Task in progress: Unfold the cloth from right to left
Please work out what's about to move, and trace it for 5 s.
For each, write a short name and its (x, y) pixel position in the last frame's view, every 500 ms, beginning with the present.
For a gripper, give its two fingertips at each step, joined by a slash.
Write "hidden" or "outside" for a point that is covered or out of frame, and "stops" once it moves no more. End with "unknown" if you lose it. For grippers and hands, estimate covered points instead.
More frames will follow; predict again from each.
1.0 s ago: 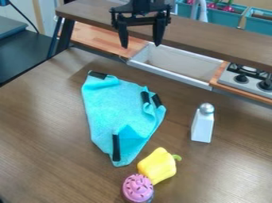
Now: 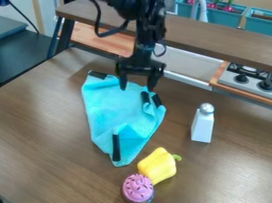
turquoise cloth: (120, 115) (120, 115) (120, 115) (120, 115) (120, 115) (120, 115) (113, 116) (105, 116) (97, 116) (90, 117) (85, 118)
black robot gripper: (123, 90)/(150, 91) (120, 100)/(146, 101) (126, 99)/(153, 100) (129, 104)/(152, 105) (132, 105)/(149, 106) (135, 103)/(143, 103) (109, 100)/(115, 99) (76, 96)/(82, 95) (42, 93)/(49, 91) (21, 94)/(28, 92) (7, 97)/(14, 97)

